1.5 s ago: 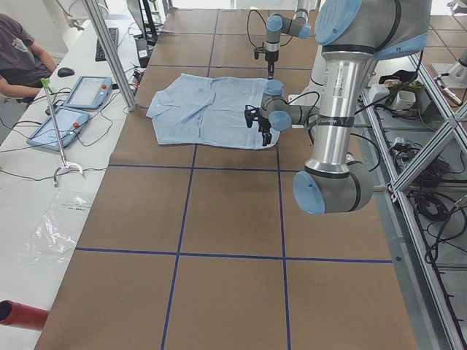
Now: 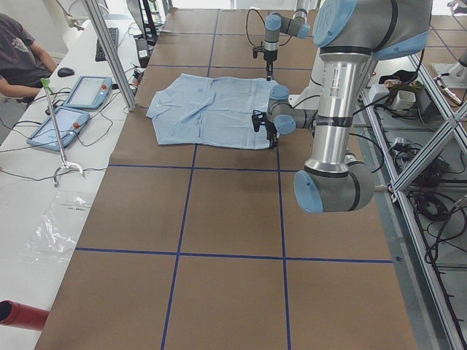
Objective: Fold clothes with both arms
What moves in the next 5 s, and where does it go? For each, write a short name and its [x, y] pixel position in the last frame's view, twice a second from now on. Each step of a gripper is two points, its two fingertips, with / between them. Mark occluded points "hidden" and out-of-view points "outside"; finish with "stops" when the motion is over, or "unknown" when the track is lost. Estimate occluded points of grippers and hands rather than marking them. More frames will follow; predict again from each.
light blue shirt: [214, 112] [214, 111] [213, 111] [213, 110] [207, 110] [200, 109] [192, 109] [188, 109] stops
robot's left gripper: [271, 149]/[268, 140] [270, 149]/[269, 141] [269, 145]/[269, 145] [268, 135]/[268, 135] [257, 127]/[257, 127] [234, 110]/[234, 110] [209, 109]/[209, 109] [183, 112]/[183, 111] [166, 124]/[166, 124] stops
robot's right gripper: [269, 81]/[269, 81] [268, 81]/[268, 81] [268, 80]/[268, 80] [264, 76]/[264, 76] [252, 66]/[252, 66] [232, 58]/[232, 58] [207, 52]/[207, 52] [191, 55]/[191, 55] [188, 56]/[188, 56] [187, 58]/[187, 58] [186, 62]/[186, 61]

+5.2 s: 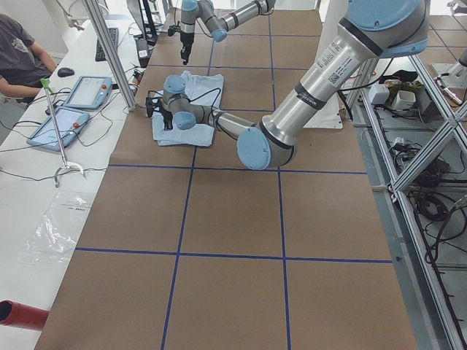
light blue shirt: [188, 110] [188, 110] [188, 110] [188, 110] [188, 110] [188, 110] [194, 105] [214, 95] [234, 90] [244, 89] [244, 89]
robot's left gripper: [166, 129]/[166, 123] [169, 132]/[168, 116] [170, 129]/[168, 113] [170, 129]/[168, 113] [170, 129]/[168, 113] [170, 131]/[169, 115] [170, 132]/[169, 116] [172, 133]/[171, 116] [174, 132]/[173, 115] [189, 124]/[187, 108] [214, 116]/[210, 102]
robot's right gripper: [186, 65]/[187, 63] [196, 70]/[199, 65] [217, 78]/[219, 71] [219, 79]/[220, 74] [219, 78]/[220, 75] [220, 78]/[220, 77] [227, 72]/[227, 72] [257, 60]/[257, 60] [291, 61]/[291, 61] [285, 65]/[285, 63] [260, 58]/[261, 56]

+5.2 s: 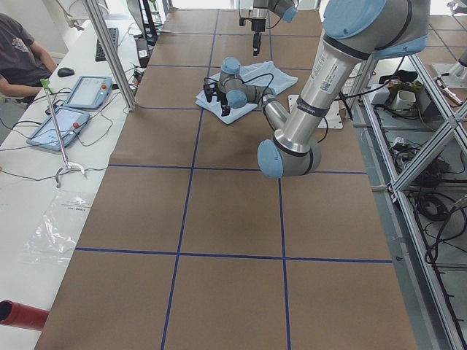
light blue shirt: [244, 89] [244, 89] [244, 89] [243, 89] [238, 91] [227, 97] [216, 103] stops
robot's left gripper: [223, 116]/[219, 102] [233, 122]/[229, 111] [233, 124]/[230, 115] [232, 123]/[230, 118] [225, 118]/[225, 118] [196, 120]/[196, 120] [170, 113]/[170, 113] [163, 117]/[162, 112] [166, 126]/[165, 111] [193, 122]/[192, 106] [202, 120]/[202, 104]
robot's right gripper: [256, 57]/[258, 54] [253, 57]/[255, 54] [253, 57]/[255, 54] [252, 57]/[254, 54] [250, 56]/[253, 53] [246, 54]/[249, 52] [244, 55]/[247, 53] [242, 61]/[245, 57] [240, 67]/[243, 63] [249, 82]/[248, 74] [257, 95]/[254, 86]

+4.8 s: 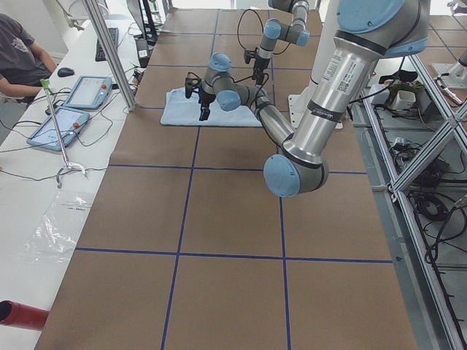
robot's left gripper: [201, 120]/[201, 104] [203, 121]/[202, 105] [203, 123]/[202, 107] [203, 124]/[203, 108] [208, 123]/[207, 108] [210, 122]/[209, 107] [209, 123]/[209, 107] [227, 119]/[224, 103] [254, 120]/[249, 106] [259, 123]/[254, 111] [263, 126]/[258, 116]
robot's right gripper: [256, 91]/[254, 82] [258, 99]/[254, 89] [259, 103]/[255, 93] [259, 104]/[255, 93] [256, 95]/[252, 85] [258, 84]/[254, 73] [255, 76]/[252, 66] [254, 76]/[251, 67] [256, 76]/[254, 68] stops

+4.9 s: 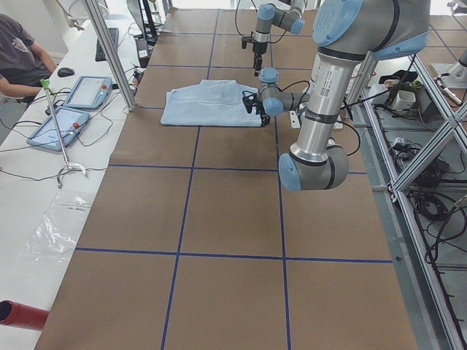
robot's left gripper: [262, 126]/[258, 115] [265, 127]/[261, 118] [265, 125]/[263, 121] [264, 120]/[264, 120] [263, 117]/[263, 117] stops
robot's right gripper: [256, 76]/[255, 69] [256, 76]/[255, 69] [256, 76]/[255, 69] [256, 77]/[255, 69] [258, 86]/[262, 79] [256, 91]/[264, 84] [258, 93]/[267, 86] [260, 98]/[268, 90] stops

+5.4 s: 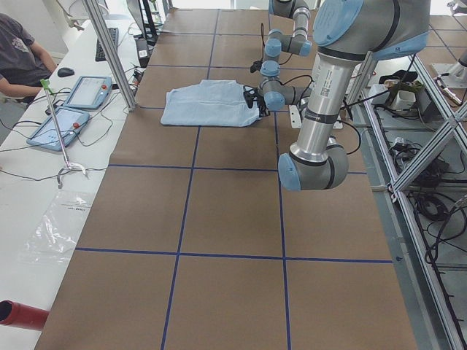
light blue shirt: [213, 104] [213, 104] [212, 104] [212, 104] [216, 102] [219, 104] [223, 106] [226, 107] [223, 109] stops
robot's left gripper: [261, 117]/[260, 117] [259, 117]/[259, 117] [259, 117]/[259, 117] [257, 112]/[257, 112] [264, 102]/[264, 102] [279, 94]/[279, 94] [264, 95]/[264, 95] [229, 99]/[229, 99] [213, 102]/[213, 102] [206, 111]/[206, 111] [203, 114]/[203, 114]
robot's right gripper: [262, 99]/[269, 92] [262, 99]/[268, 93] [262, 95]/[262, 95] [259, 91]/[259, 91] [262, 83]/[263, 83] [278, 75]/[279, 75] [268, 76]/[268, 76] [240, 77]/[240, 76] [219, 83]/[219, 83] [212, 90]/[212, 90] [208, 95]/[208, 95]

